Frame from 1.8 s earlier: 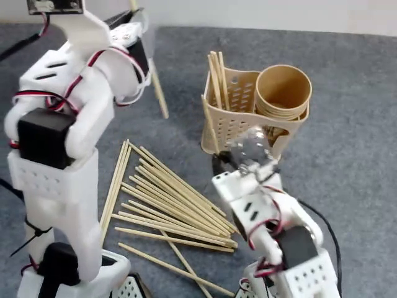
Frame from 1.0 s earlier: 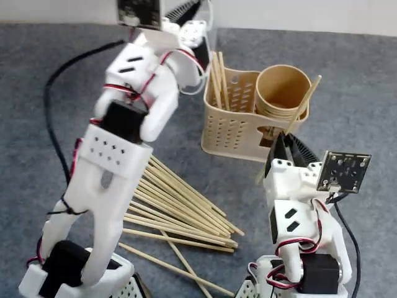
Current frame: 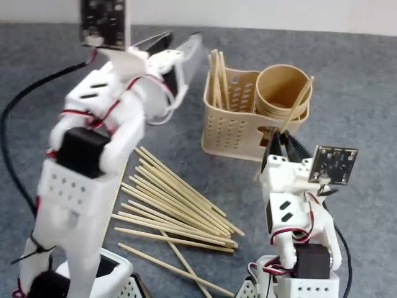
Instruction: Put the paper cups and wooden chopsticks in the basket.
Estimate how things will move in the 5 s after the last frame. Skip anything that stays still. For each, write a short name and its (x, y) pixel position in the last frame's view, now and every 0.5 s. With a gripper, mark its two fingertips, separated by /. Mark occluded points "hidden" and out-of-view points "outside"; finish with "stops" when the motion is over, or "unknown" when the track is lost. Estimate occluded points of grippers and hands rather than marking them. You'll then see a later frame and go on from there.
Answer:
wooden chopstick: (284, 129) (283, 129) (283, 129) (240, 125) (218, 116) (209, 90) (228, 55) (241, 46) (247, 53) (232, 71) (221, 93)
left gripper: (171, 33)/(200, 34) (111, 73)/(121, 74) (93, 100)/(97, 101) (94, 112)/(97, 113) (95, 116)/(99, 117) stops
right gripper: (277, 130)/(285, 131) (277, 130)/(285, 131) (277, 130)/(285, 131) (235, 134)/(243, 134) (212, 125)/(220, 124) (202, 97)/(211, 96) (224, 50)/(233, 50) (238, 35)/(246, 35) (243, 42)/(251, 42) (246, 45)/(260, 42) (228, 75)/(245, 69)

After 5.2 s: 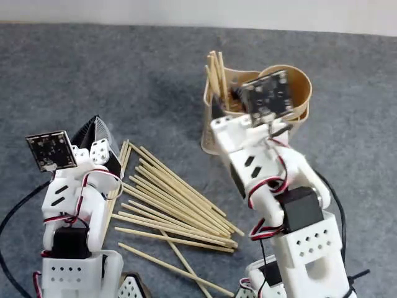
wooden chopstick: (192, 196) (192, 196) (192, 196) (192, 196) (192, 196) (192, 196) (189, 192) (185, 188) (182, 184) (192, 168) (194, 160)
left gripper: (96, 115)/(99, 116) (82, 117)/(85, 117) (71, 118)/(74, 118) (71, 118)/(74, 118) (71, 118)/(74, 118) (71, 118)/(74, 118) (71, 118)/(74, 118) (71, 118)/(74, 118) (71, 118)/(74, 118) (68, 116)/(72, 116) (76, 138)/(84, 138)
right gripper: (215, 95)/(233, 88) (192, 144)/(209, 136) (184, 174)/(198, 163) (183, 192)/(195, 181) (182, 193)/(194, 183) (181, 193)/(189, 186) (180, 190)/(187, 184) (179, 186)/(185, 182) (178, 183)/(184, 179) (187, 164)/(194, 161) (190, 157)/(197, 154)

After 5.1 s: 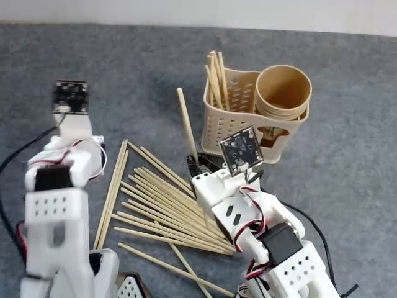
wooden chopstick: (194, 158) (202, 153) (202, 153) (202, 153) (202, 153) (206, 146) (227, 107) (248, 68) (251, 58) (245, 75) (244, 93)
wooden chopstick: (110, 196) (110, 195) (110, 189) (107, 175) (98, 157) (91, 145) (91, 153) (92, 162) (92, 164) (92, 161) (91, 157)
left gripper: (78, 144)/(87, 144) (91, 170)/(106, 172) (102, 176)/(115, 177) (105, 170)/(111, 171) (95, 152)/(101, 153) (88, 139)/(94, 140) (88, 145)/(94, 145) (88, 150)/(95, 151) (89, 152)/(95, 153) (89, 150)/(95, 150) (88, 146)/(94, 147)
right gripper: (190, 156)/(198, 153) (197, 151)/(205, 150) (197, 151)/(205, 150) (197, 151)/(205, 150) (198, 150)/(206, 149) (202, 142)/(210, 141) (222, 101)/(232, 101) (242, 60)/(253, 61) (245, 49)/(256, 51) (239, 61)/(253, 59) (224, 92)/(241, 86)

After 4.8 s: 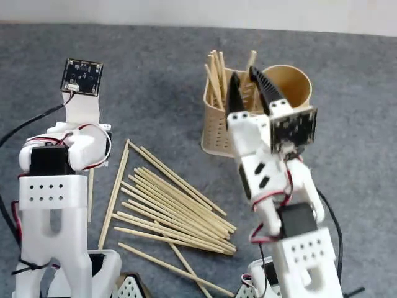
wooden chopstick: (240, 91) (249, 96) stops
wooden chopstick: (92, 159) (98, 144) (124, 104) (151, 63) (190, 42) (213, 48) (227, 79) (242, 106) stops
left gripper: (89, 148)/(95, 148) (95, 133)/(101, 134) (121, 92)/(129, 94) (148, 52)/(157, 53) (187, 28)/(197, 29) (207, 31)/(218, 31) (214, 39)/(229, 42) (189, 53)/(205, 56) (110, 86)/(126, 86) (93, 141)/(109, 142) (99, 170)/(115, 172)
right gripper: (234, 72)/(252, 66) (211, 120)/(225, 114) (206, 136)/(216, 132) (201, 152)/(207, 150) (199, 157)/(203, 156) stops

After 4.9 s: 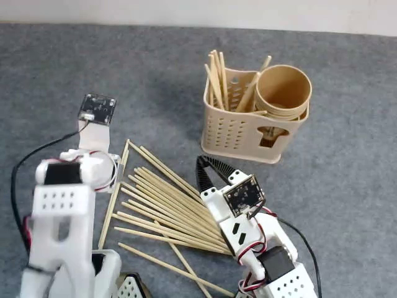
wooden chopstick: (114, 194) (114, 194) (113, 187) (104, 171) (96, 165) (92, 187) (86, 188) stops
left gripper: (97, 168)/(114, 169) (105, 178)/(120, 179) (112, 178)/(118, 179) (102, 162)/(109, 163) (94, 155)/(100, 156) (88, 176)/(94, 176) (81, 178)/(87, 177) stops
right gripper: (198, 157)/(203, 156) (198, 157)/(203, 156) (198, 157)/(203, 156) (200, 166)/(204, 164) (202, 176)/(207, 174) (200, 181)/(207, 176) (184, 181)/(196, 171) (180, 186)/(191, 176) (179, 187)/(189, 178) (180, 186)/(187, 179) (181, 185)/(187, 178)

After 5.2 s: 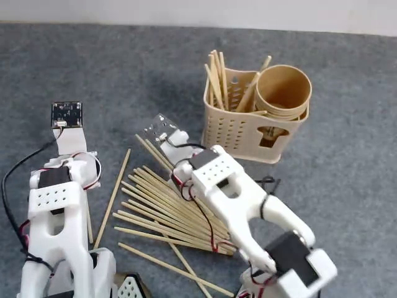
wooden chopstick: (86, 188) (86, 188) (86, 188) (86, 188) (85, 188) (85, 188) (85, 188) (85, 185) (84, 178) (90, 156) (108, 113)
wooden chopstick: (184, 183) (188, 169) (198, 128) (207, 87) (220, 68) (230, 66) (236, 90) (239, 104) stops
wooden chopstick: (186, 179) (189, 165) (199, 124) (210, 84) (223, 67) (234, 66) (240, 89) (243, 103) stops
left gripper: (81, 178)/(87, 177) (81, 178)/(87, 177) (81, 178)/(87, 177) (81, 178)/(87, 177) (81, 178)/(87, 177) (81, 178)/(87, 177) (81, 178)/(87, 177) (81, 174)/(87, 174) (79, 167)/(85, 166) (85, 144)/(92, 144) (104, 98)/(111, 99)
right gripper: (182, 184)/(188, 178) (185, 170)/(192, 165) (193, 130)/(203, 126) (200, 89)/(215, 88) (214, 65)/(228, 65) (225, 54)/(240, 55) (232, 65)/(249, 61) (230, 91)/(249, 85) (214, 142)/(233, 134) (204, 173)/(223, 164) (203, 172)/(223, 163)

